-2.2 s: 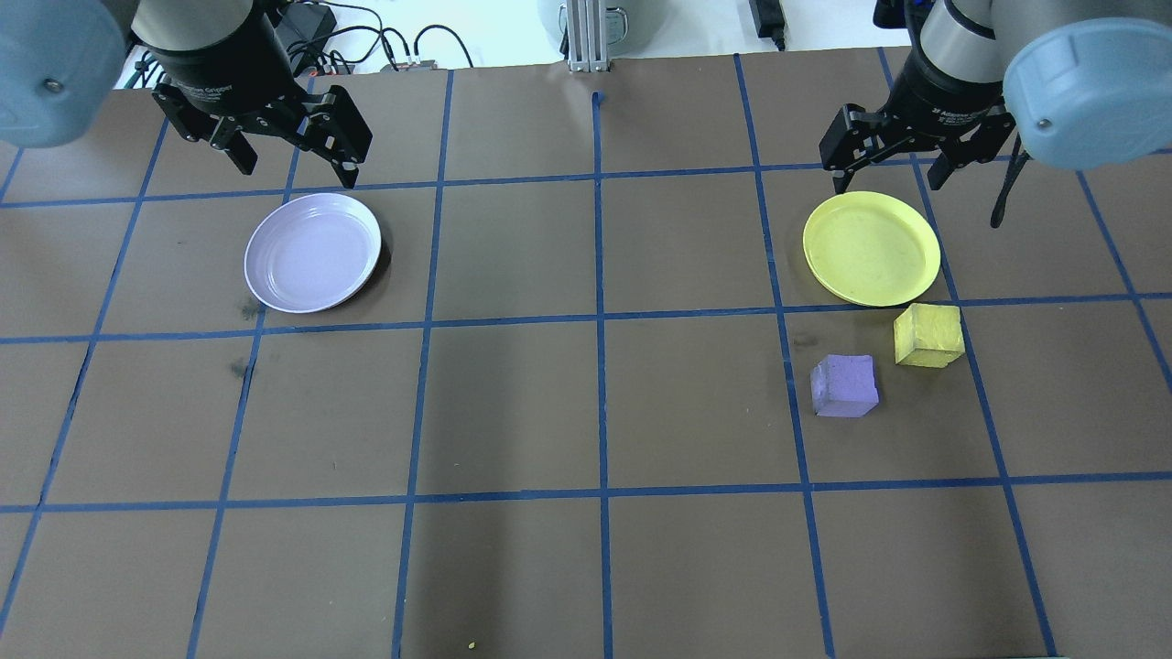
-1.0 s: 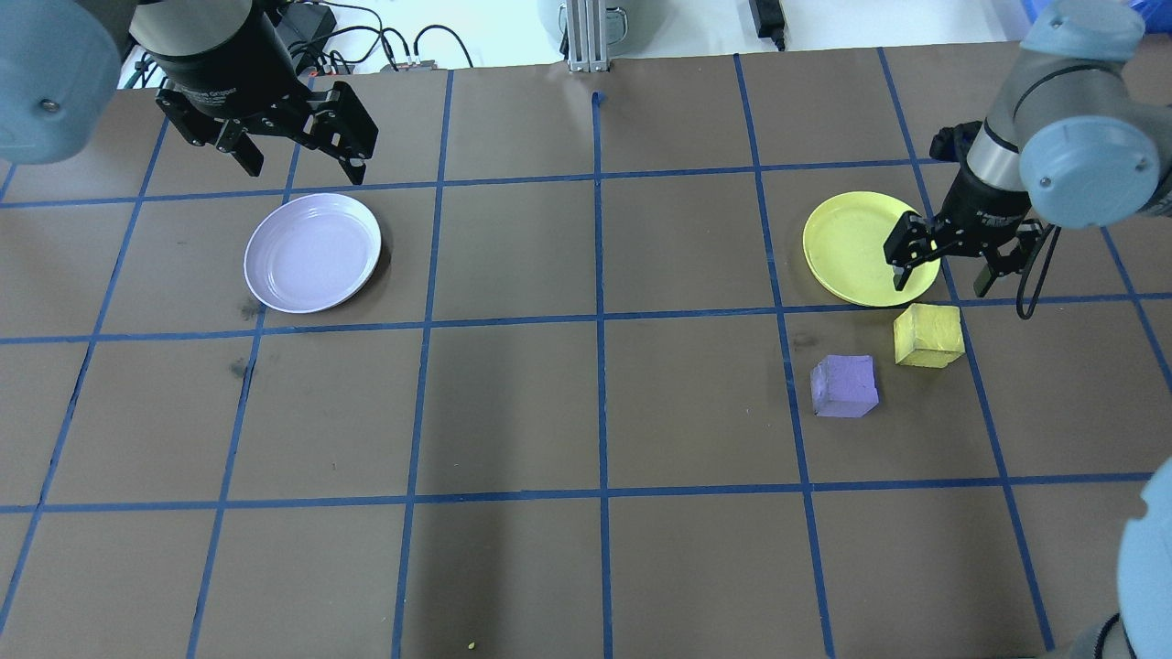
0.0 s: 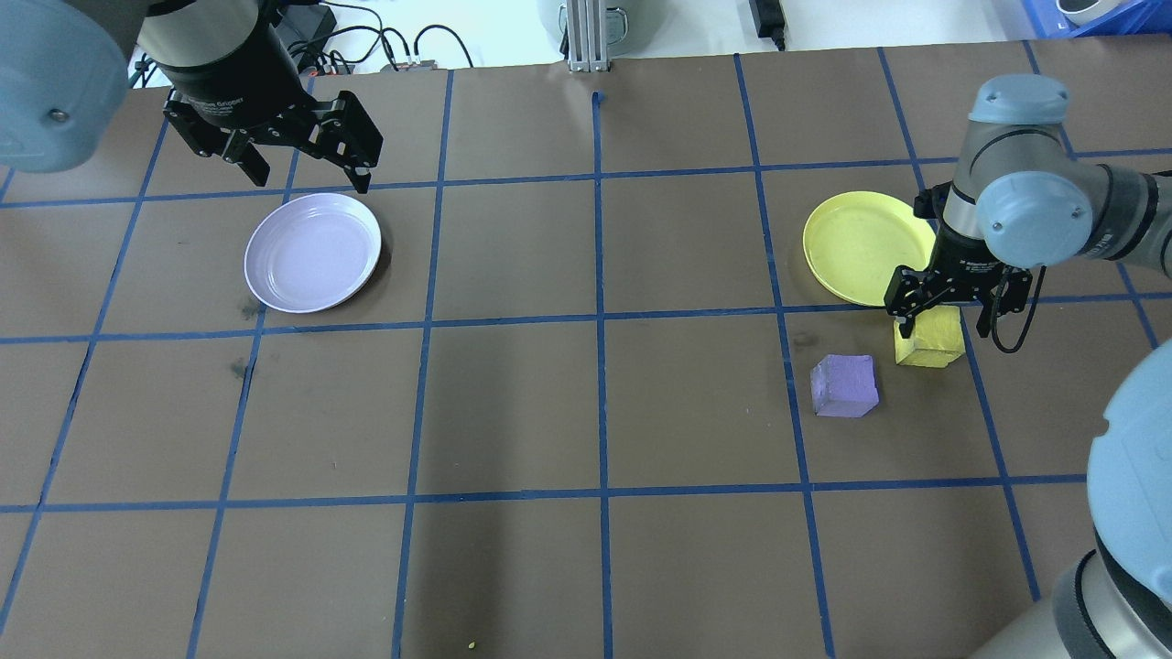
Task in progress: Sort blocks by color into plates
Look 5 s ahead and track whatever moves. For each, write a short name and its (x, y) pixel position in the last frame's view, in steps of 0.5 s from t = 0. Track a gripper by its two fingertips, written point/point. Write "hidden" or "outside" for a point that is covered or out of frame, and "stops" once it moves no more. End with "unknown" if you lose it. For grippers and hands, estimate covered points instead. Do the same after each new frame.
yellow block: (928, 335) (937, 336) (918, 251) (898, 212) (883, 213) (870, 222) stops
purple block: (844, 384) (844, 384) (844, 384) (844, 384) (844, 384) (844, 384) (844, 384) (844, 384) (844, 384) (841, 375) (833, 355)
robot's right gripper: (941, 342)/(942, 342) (936, 330)/(936, 330) (921, 241)/(921, 241) (896, 205)/(896, 205) (853, 219)/(920, 217) (850, 213)/(920, 210) (840, 251)/(913, 248) (828, 338)/(901, 337) (824, 383)/(894, 385) (853, 408)/(853, 408) (838, 379)/(838, 379)

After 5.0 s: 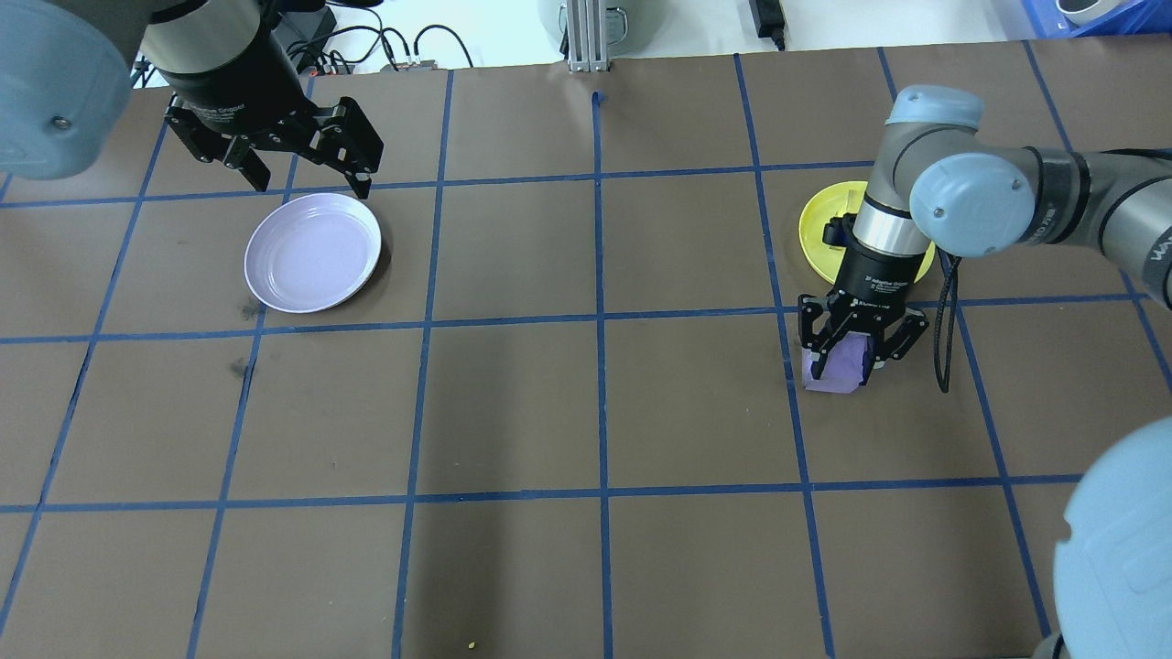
purple block: (837, 361) (788, 304) (646, 307) (561, 336) (520, 366) (512, 375) stops
robot's left gripper: (269, 183)/(362, 190) (267, 182)/(361, 190) (264, 183)/(358, 192) (262, 186)/(356, 195) (263, 186)/(357, 195) (263, 186)/(356, 195) (286, 193)/(378, 203) (410, 249)/(493, 272) (479, 293)/(546, 331) (497, 311)/(553, 353) (496, 340)/(549, 379)
robot's right gripper: (838, 385)/(838, 385) (783, 324)/(783, 324) (639, 322)/(639, 322) (527, 354)/(532, 356) (480, 363)/(546, 391) (477, 351)/(544, 380) (555, 299)/(629, 322) (704, 258)/(786, 258) (778, 223)/(865, 209) (782, 219)/(869, 203) (796, 204)/(885, 186)

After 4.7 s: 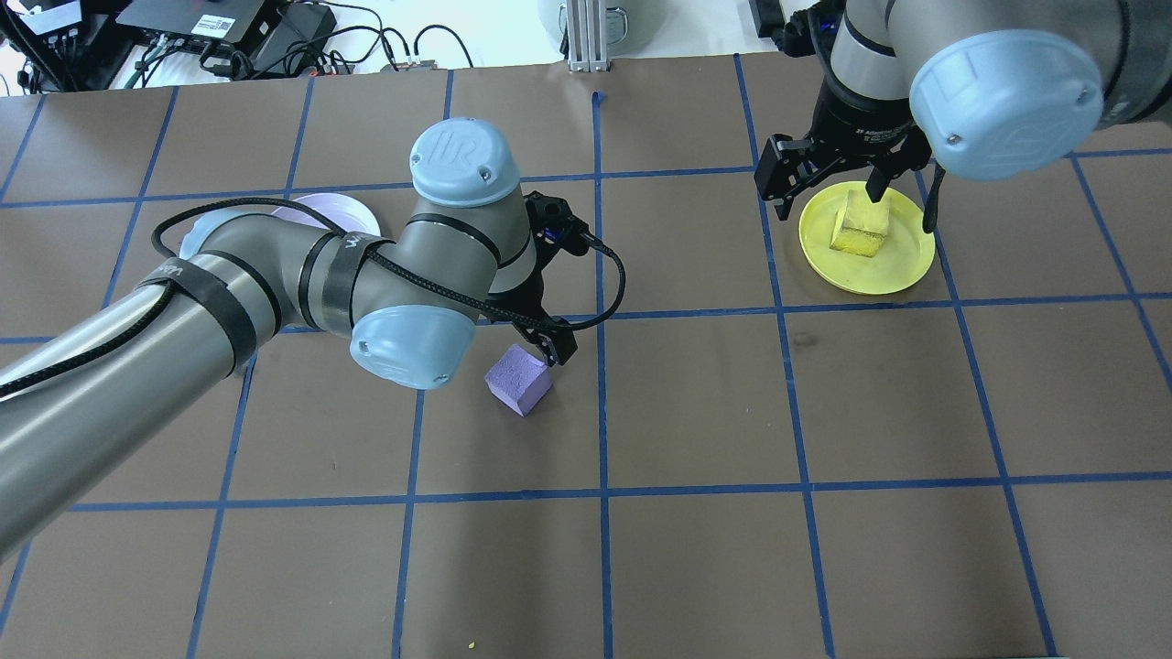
purple block: (518, 379) (518, 379) (518, 379) (509, 372) (476, 341) (423, 296) (335, 234) (295, 215) (300, 227) (300, 248) (297, 265)
robot's left gripper: (499, 320)/(553, 361) (495, 350)/(548, 389) (497, 364)/(548, 401) (523, 389)/(525, 390) (514, 377)/(514, 377) (407, 283)/(407, 283) (302, 218)/(302, 218) (294, 209)/(294, 209) (288, 226)/(301, 227) (266, 231)/(324, 234) (245, 212)/(308, 216)
robot's right gripper: (783, 212)/(870, 196) (805, 200)/(895, 181) (807, 192)/(897, 173) (811, 182)/(903, 162) stops

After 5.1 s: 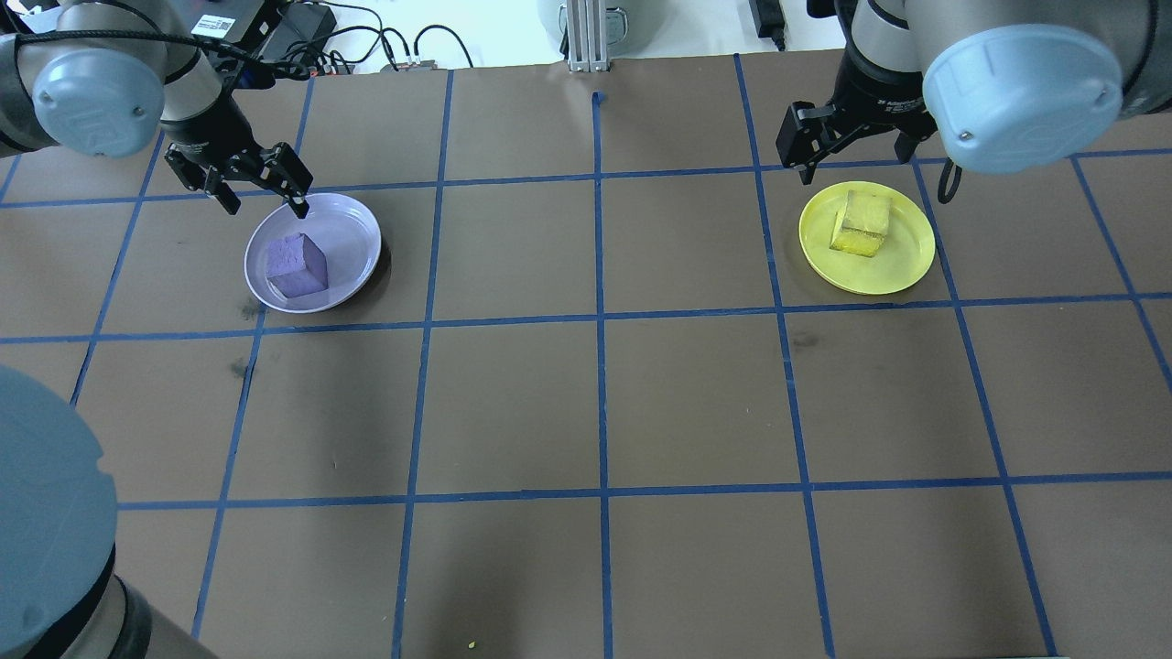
robot's left gripper: (240, 207)/(303, 212) (249, 171)/(329, 176) (301, 161)/(397, 175) (303, 164)/(398, 179) (291, 170)/(384, 187) (290, 172)/(383, 188) (283, 168)/(376, 183) (270, 170)/(364, 184) stops
robot's right gripper: (808, 175)/(899, 156) (808, 177)/(899, 158) (809, 174)/(901, 155) (807, 160)/(899, 141) (794, 159)/(879, 140) (795, 157)/(880, 138) (801, 146)/(887, 126) (804, 142)/(892, 123) (810, 133)/(901, 113) (816, 126)/(909, 106) (820, 127)/(914, 106)

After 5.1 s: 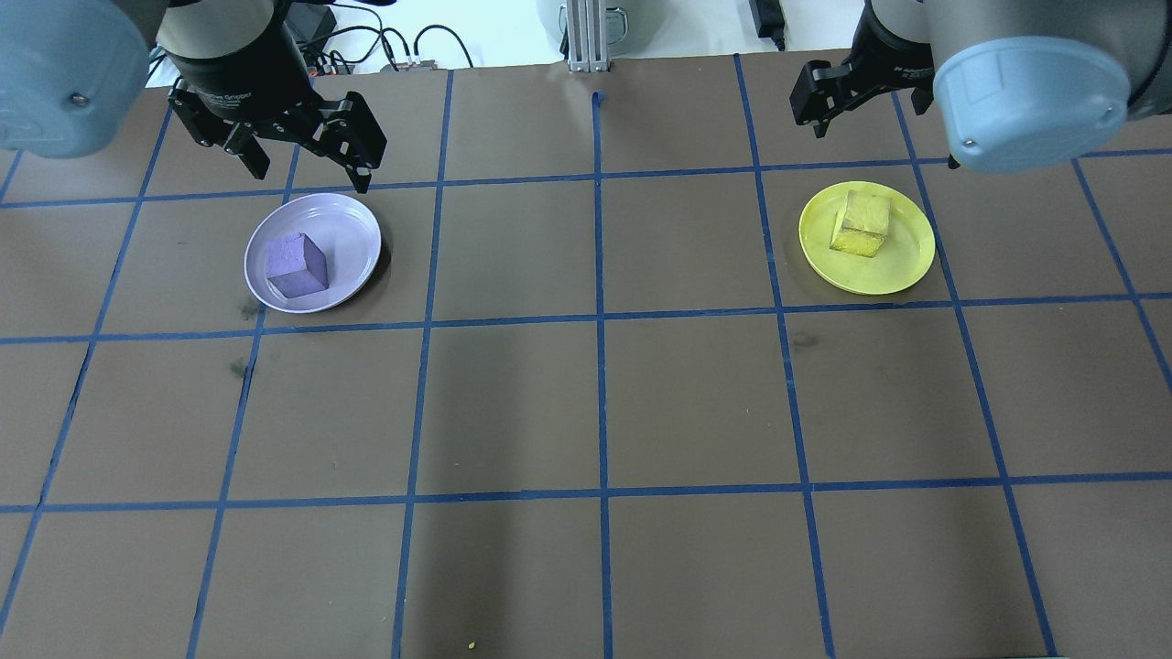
robot's right gripper: (821, 128)/(915, 107) (820, 127)/(914, 108) (819, 129)/(912, 108) (818, 129)/(911, 109) (822, 131)/(915, 110) (824, 129)/(916, 99) (823, 128)/(918, 103) (786, 144)/(877, 128) (784, 154)/(874, 138) (781, 164)/(870, 149) (781, 166)/(870, 150)

